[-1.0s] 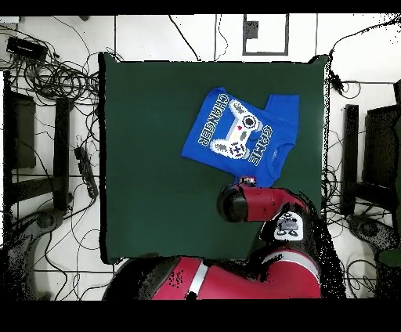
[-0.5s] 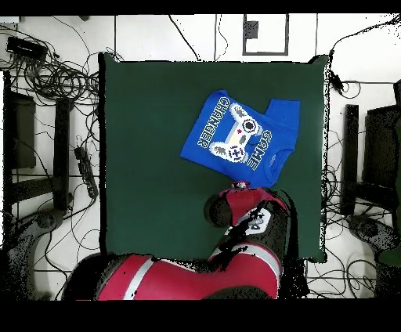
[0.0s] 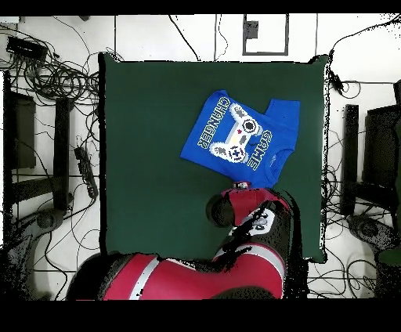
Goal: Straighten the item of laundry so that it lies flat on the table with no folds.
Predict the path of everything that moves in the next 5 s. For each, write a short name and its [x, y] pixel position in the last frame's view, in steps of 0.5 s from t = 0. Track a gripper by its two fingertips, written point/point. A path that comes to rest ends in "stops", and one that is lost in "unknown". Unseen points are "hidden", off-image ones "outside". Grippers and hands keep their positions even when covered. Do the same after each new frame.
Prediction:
blue printed T-shirt: [246, 145] [246, 145] [246, 147] [246, 151] [250, 158] [253, 164] [256, 167] stops
gripper: [251, 187]/[253, 198] [251, 187]/[253, 198] [251, 188]/[254, 200] [254, 192]/[258, 203] [265, 198]/[269, 209] [272, 205]/[277, 216] [277, 205]/[281, 216] [277, 205]/[280, 217] [274, 205]/[275, 217] [266, 200]/[266, 211] [271, 189]/[272, 201]

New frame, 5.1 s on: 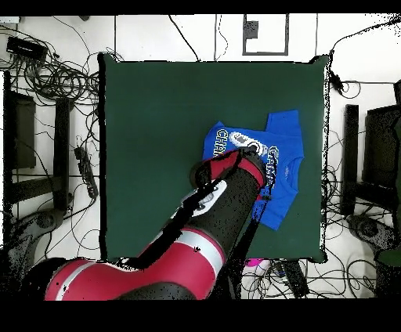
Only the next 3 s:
gripper: [272, 184]/[273, 196] [266, 156]/[267, 168] [249, 134]/[250, 147] [237, 107]/[238, 121] [232, 88]/[232, 101] [229, 81]/[230, 94] [227, 79]/[228, 92]

